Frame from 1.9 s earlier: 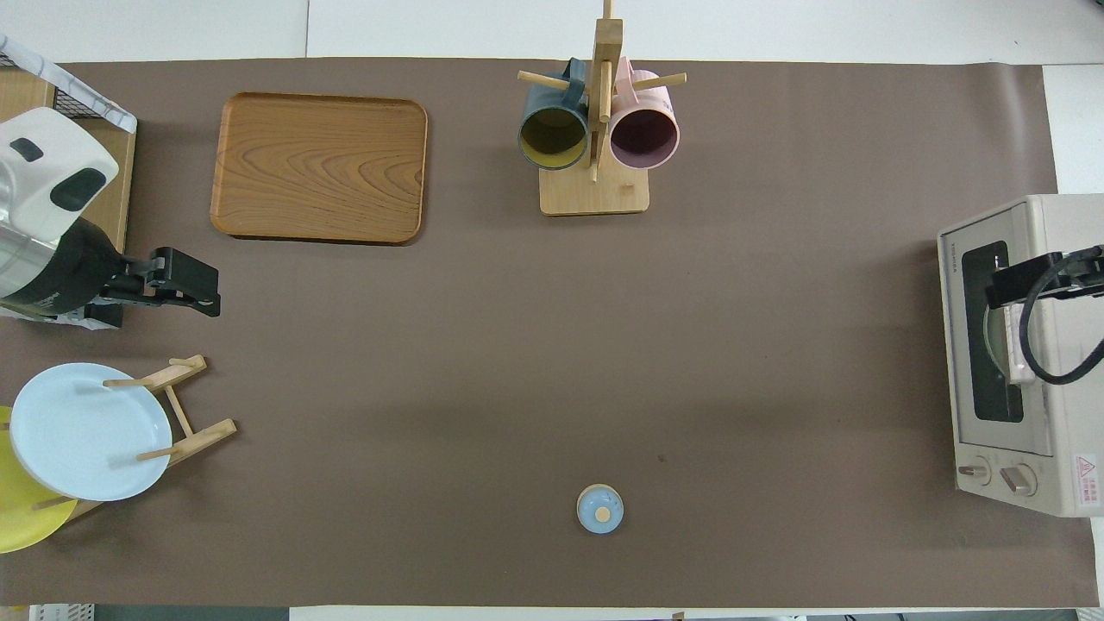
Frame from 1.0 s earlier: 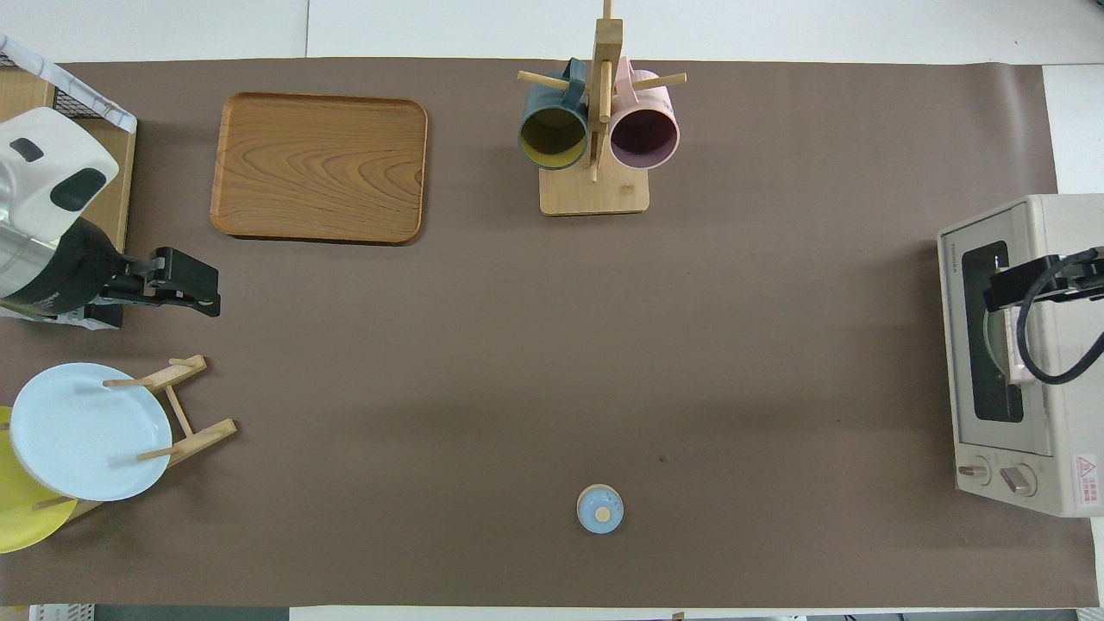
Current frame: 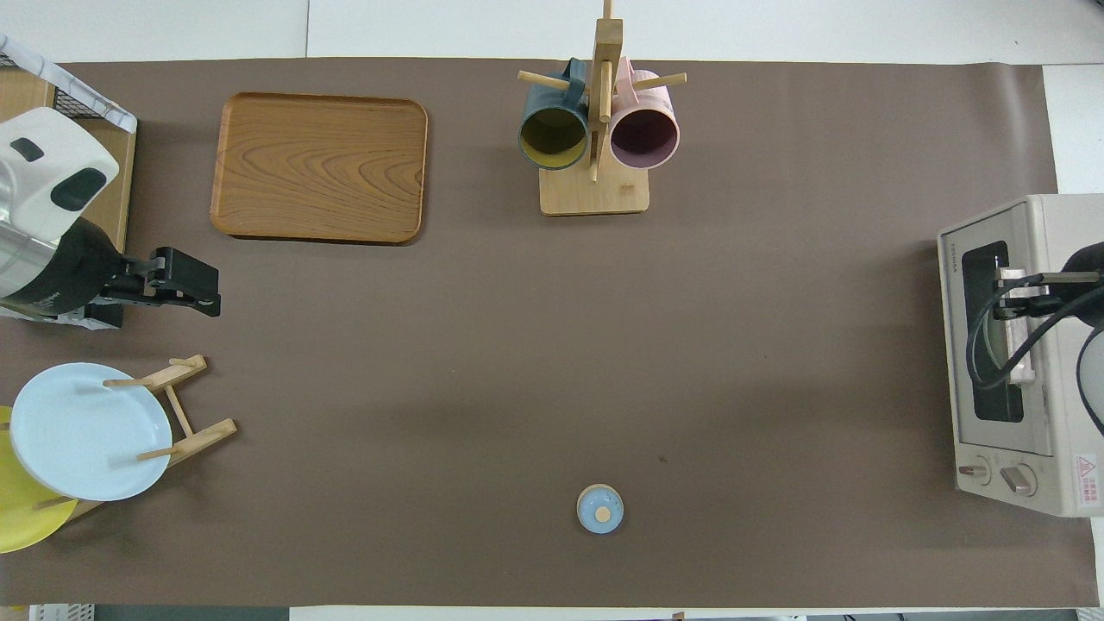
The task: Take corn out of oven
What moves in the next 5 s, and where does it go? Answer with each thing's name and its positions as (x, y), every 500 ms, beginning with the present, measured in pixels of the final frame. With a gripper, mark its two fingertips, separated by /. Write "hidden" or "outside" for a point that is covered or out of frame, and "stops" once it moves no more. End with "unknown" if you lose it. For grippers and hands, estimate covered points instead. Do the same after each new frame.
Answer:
toaster oven door: (995, 330) (995, 330) (995, 330) (995, 330) (995, 330) (960, 331) (921, 334) (899, 337) stops
robot's right gripper: (1002, 308)/(1001, 308) (1024, 321)/(1023, 321) (1021, 322)/(1021, 322) (1022, 328)/(1021, 328) (1015, 329)/(1015, 329) (941, 324)/(940, 324) (864, 308)/(863, 308) (836, 303)/(835, 303) (828, 308)/(825, 308) (890, 312)/(864, 312) (918, 327)/(893, 326)

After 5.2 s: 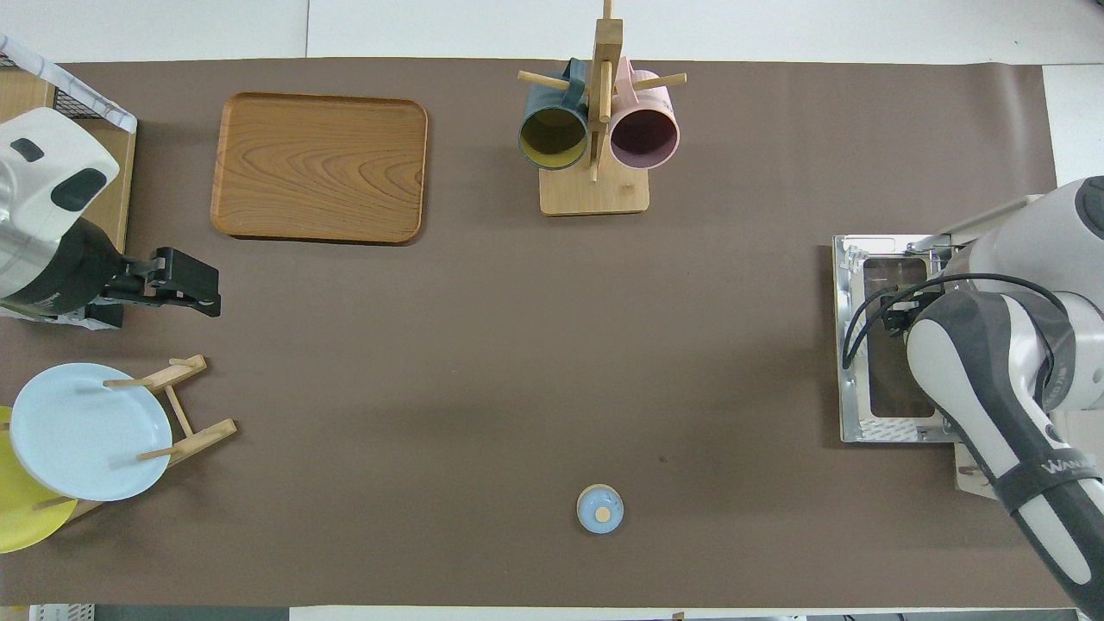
pale green plate: hidden (976, 324) (974, 324) (973, 324) hidden hidden (612, 350) (597, 351) (586, 352) stops
yellow corn cob: hidden hidden hidden (961, 326) hidden hidden (621, 354) hidden hidden hidden (583, 354)
robot's left gripper: (205, 301)/(112, 313) (205, 301)/(112, 313) (205, 301)/(112, 313) (204, 300)/(111, 312) (201, 289)/(109, 302) (190, 281)/(98, 296) (189, 278)/(97, 293) (195, 273)/(105, 288) (201, 274)/(112, 287) (279, 280)/(196, 287) (441, 314)/(364, 309)
robot's right gripper: (918, 330)/(894, 329) (911, 331)/(892, 330) (909, 335)/(893, 335) (904, 338)/(901, 338) (826, 334)/(824, 334) (678, 327)/(676, 327) (568, 345)/(566, 344) (531, 346)/(529, 346) (535, 335)/(511, 332) (671, 320)/(647, 316) (761, 340)/(760, 340)

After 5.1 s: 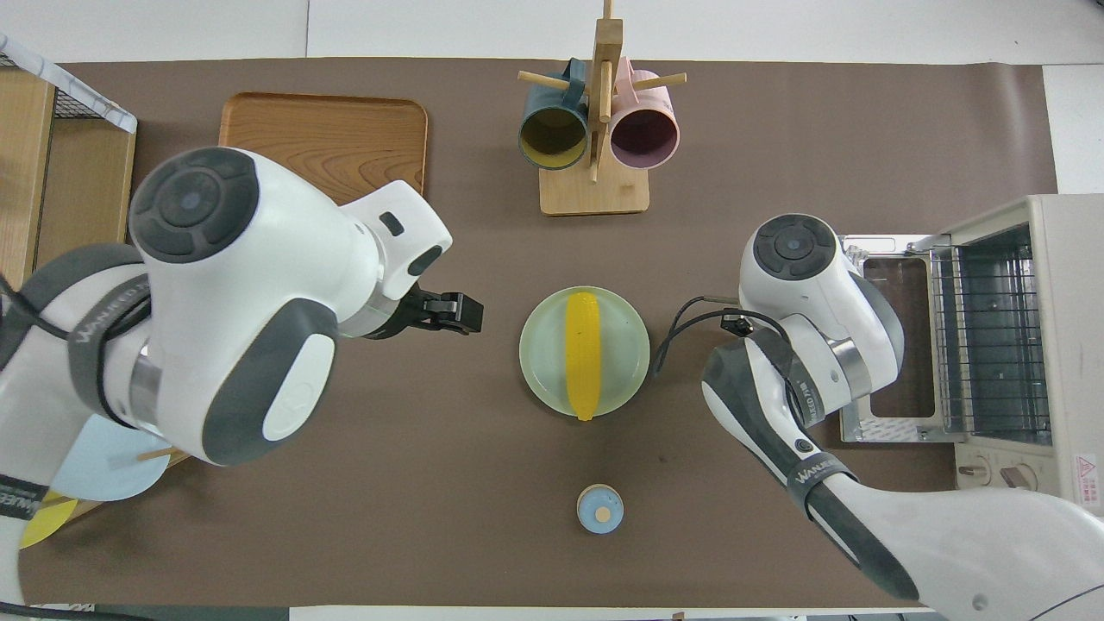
toaster oven door: (895, 338) (895, 338) (895, 338) (895, 338) hidden hidden (982, 330) (992, 330) stops
yellow corn cob: (583, 354) (588, 354) (588, 355) (595, 355) (595, 355) (591, 353) (525, 318) (381, 231) (305, 164) (314, 152) (320, 150)
robot's left gripper: (462, 317)/(386, 312) (588, 339)/(520, 337) (608, 338)/(545, 339) (617, 347)/(556, 348) (619, 348)/(558, 351) (598, 340)/(565, 342) (551, 298)/(515, 305) (353, 206)/(316, 214) (318, 141)/(285, 149) (329, 146)/(298, 153) (327, 135)/(297, 143)
robot's right gripper: (770, 342)/(770, 341) (807, 339)/(807, 339) (820, 338)/(819, 338) (833, 336)/(832, 336) (866, 333)/(865, 333) (973, 327)/(973, 327) (1005, 327)/(1003, 327) (1019, 331)/(1013, 331) (1041, 310)/(1026, 311) (1039, 307)/(1004, 308) (1079, 292)/(985, 295)

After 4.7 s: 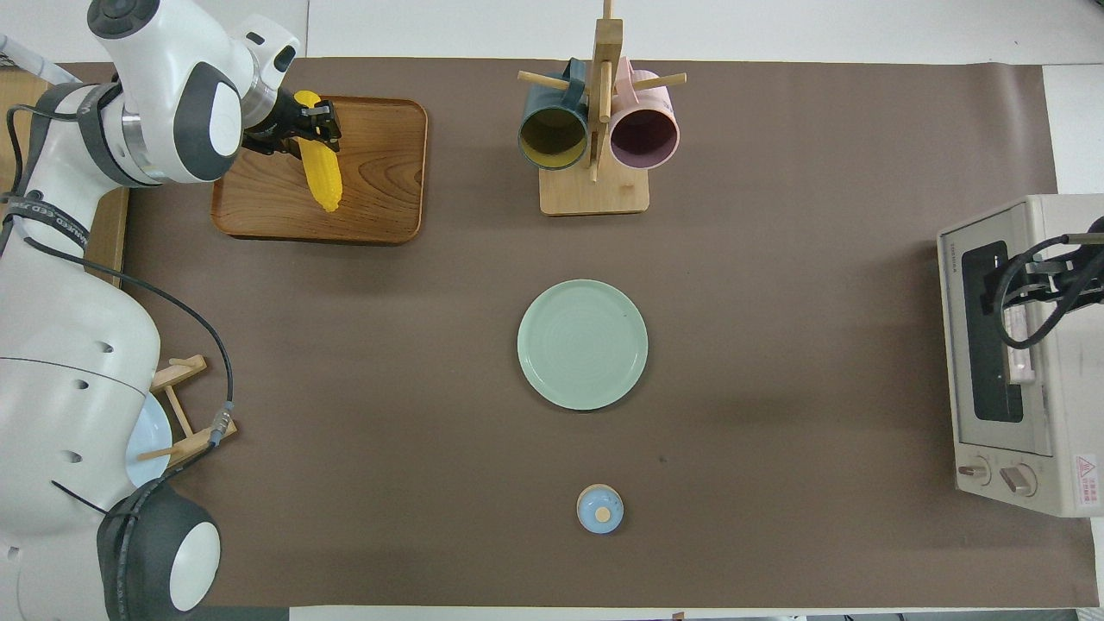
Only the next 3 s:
robot's left gripper: (328, 139)/(297, 147) (332, 129)/(285, 140) (299, 126)/(234, 141) (230, 207)/(146, 219) (189, 299)/(96, 313) (200, 314)/(108, 328) (203, 313)/(112, 326)
robot's right gripper: (1058, 302)/(992, 304) (1084, 279)/(989, 282) (1063, 261)/(968, 269) (1081, 269)/(983, 275) (1080, 270)/(983, 276) (1094, 278)/(994, 283) (1102, 282)/(1001, 287)

